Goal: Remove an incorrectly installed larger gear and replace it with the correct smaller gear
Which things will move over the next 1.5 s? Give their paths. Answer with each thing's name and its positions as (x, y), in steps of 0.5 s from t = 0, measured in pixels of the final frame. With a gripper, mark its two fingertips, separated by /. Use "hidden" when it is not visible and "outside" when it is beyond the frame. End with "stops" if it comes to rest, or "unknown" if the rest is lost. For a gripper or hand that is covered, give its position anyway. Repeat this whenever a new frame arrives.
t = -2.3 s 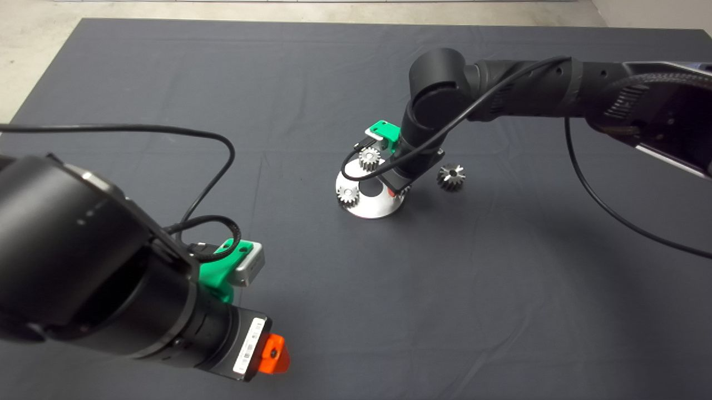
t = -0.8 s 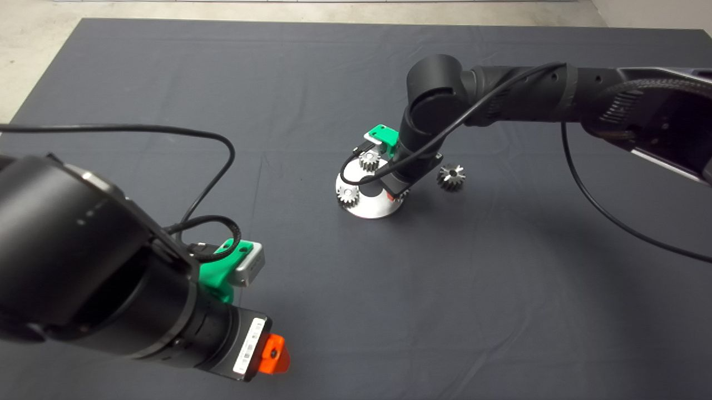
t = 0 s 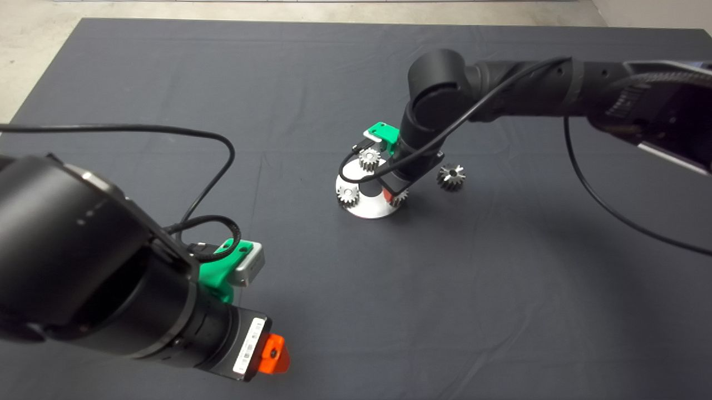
robot's right gripper: (390, 198)/(410, 183) (450, 222)/(475, 198) (548, 306)/(593, 279) (557, 310)/(613, 280)

